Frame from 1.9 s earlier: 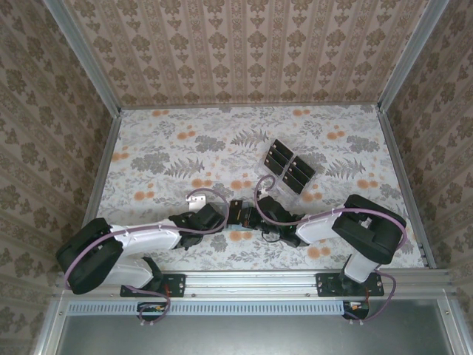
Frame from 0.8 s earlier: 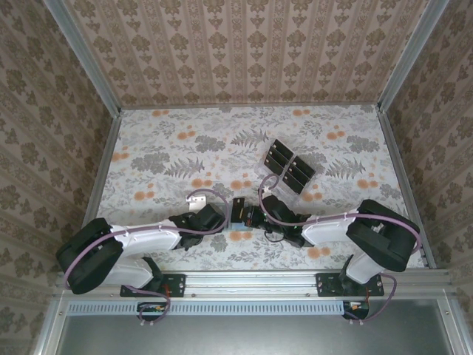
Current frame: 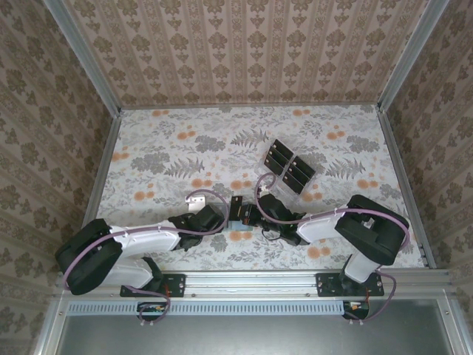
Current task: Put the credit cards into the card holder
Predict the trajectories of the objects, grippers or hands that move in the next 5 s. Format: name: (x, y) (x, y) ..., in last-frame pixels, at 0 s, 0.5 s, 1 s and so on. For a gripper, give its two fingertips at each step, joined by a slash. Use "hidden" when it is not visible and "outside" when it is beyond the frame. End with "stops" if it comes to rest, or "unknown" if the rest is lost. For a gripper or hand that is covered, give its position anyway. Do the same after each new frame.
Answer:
black credit card: (236, 209) (235, 208) (235, 208) (235, 208) (235, 209) (234, 212) (234, 214) (233, 216) (231, 218) (225, 219) (222, 219)
robot's left gripper: (189, 219)/(215, 217) (189, 219)/(215, 217) (189, 220)/(215, 217) (189, 219)/(215, 217) (189, 220)/(215, 217) (189, 220)/(215, 217) (189, 220)/(215, 217) (189, 220)/(215, 217) (189, 220)/(215, 218) (183, 221)/(210, 219) (171, 222)/(197, 218)
robot's right gripper: (240, 210)/(240, 210) (239, 209)/(239, 209) (239, 209)/(239, 209) (239, 210)/(239, 210) (238, 211)/(238, 211) (238, 214)/(238, 214) (238, 217)/(238, 217) (238, 219)/(238, 219) (235, 221)/(235, 221) (229, 221)/(229, 221) (225, 219)/(230, 220)

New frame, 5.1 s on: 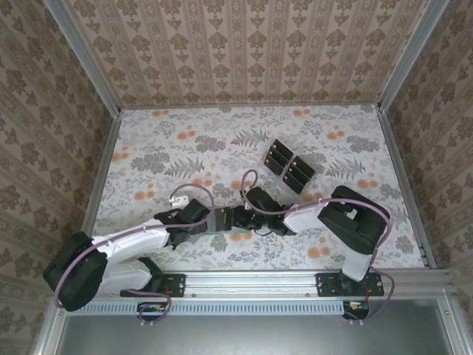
robot's left gripper: (171, 223)/(197, 218) (173, 225)/(199, 220) (175, 224)/(200, 220) (176, 224)/(201, 220) (176, 223)/(201, 219) (171, 221)/(197, 216) (172, 217)/(198, 212) (172, 219)/(198, 214) (179, 220)/(205, 217) (183, 218)/(209, 216) (189, 215)/(215, 215)
robot's right gripper: (226, 219)/(231, 220) (231, 220)/(233, 220) (226, 220)/(227, 221) (225, 224)/(226, 224) (221, 222)/(229, 222) (227, 213)/(238, 213) (231, 216)/(240, 214) (232, 216)/(237, 215) (237, 216)/(245, 213) stops

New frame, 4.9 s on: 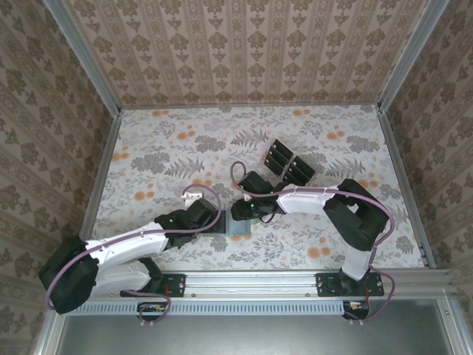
robot's left gripper: (188, 216)/(214, 215) (195, 212)/(221, 212) (199, 215)/(224, 219) (202, 217)/(227, 222) (202, 217)/(227, 223) (203, 217)/(228, 223) (200, 219)/(225, 224) stops
robot's right gripper: (235, 215)/(244, 214) (232, 215)/(240, 215) (230, 213)/(239, 214) (228, 212)/(236, 214) (227, 214)/(235, 216) (223, 214)/(231, 215) (223, 214)/(230, 215) (224, 207)/(233, 209) (229, 214)/(238, 216) (229, 217)/(238, 218) (223, 214)/(231, 216)

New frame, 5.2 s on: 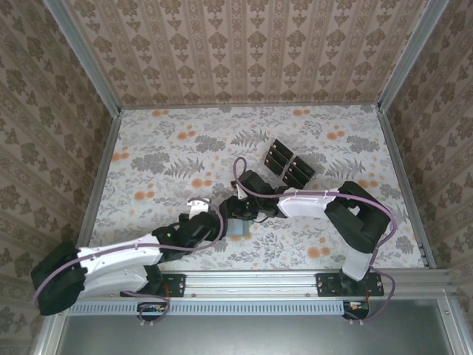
black credit card: (273, 166) (273, 166) (273, 166) (273, 166) (273, 166) (275, 168) (277, 172) (279, 176) (264, 183) (231, 213) (233, 215)
robot's left gripper: (196, 215)/(221, 219) (180, 216)/(206, 215) (177, 217)/(203, 215) (177, 212)/(204, 210) (183, 212)/(210, 211) (184, 212)/(210, 211) (184, 211)/(211, 211) (186, 211)/(212, 210) (184, 211)/(210, 210) (180, 213)/(206, 211) (178, 215)/(205, 212)
robot's right gripper: (220, 214)/(228, 215) (206, 211)/(215, 212) (208, 207)/(217, 207) (269, 174)/(280, 172) (290, 183)/(300, 180) (290, 183)/(298, 180) (292, 182)/(295, 181) (292, 179)/(292, 179) (266, 174)/(266, 174) (233, 212)/(233, 212) (235, 216)/(235, 216)

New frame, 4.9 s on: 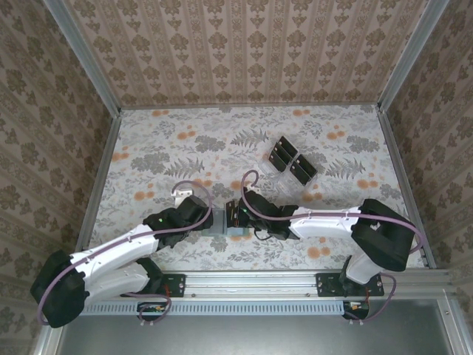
robot's left gripper: (178, 214)/(205, 212) (178, 215)/(205, 212) (186, 215)/(212, 215) (188, 219)/(214, 221) (185, 221)/(211, 222) (182, 222)/(208, 222) (186, 220)/(212, 221) (188, 219)/(214, 221) (184, 221)/(210, 222) stops

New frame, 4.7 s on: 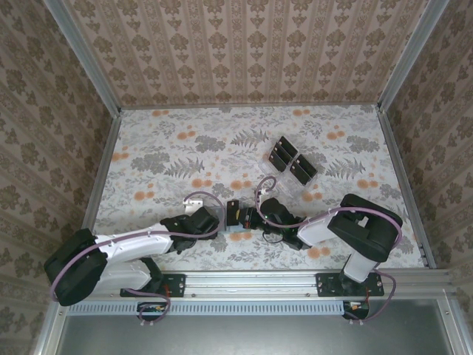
black credit card: (233, 213) (232, 212) (231, 212) (230, 210) (230, 213) (230, 215) (230, 218) (229, 219) (229, 219) (225, 219) (222, 219)
robot's right gripper: (238, 213)/(238, 213) (236, 213)/(236, 213) (236, 212)/(236, 212) (235, 212)/(235, 212) (235, 213)/(235, 213) (235, 215)/(235, 215) (236, 218)/(236, 218) (235, 219)/(235, 219) (235, 220)/(235, 220) (230, 220)/(230, 220) (225, 217)/(229, 219)

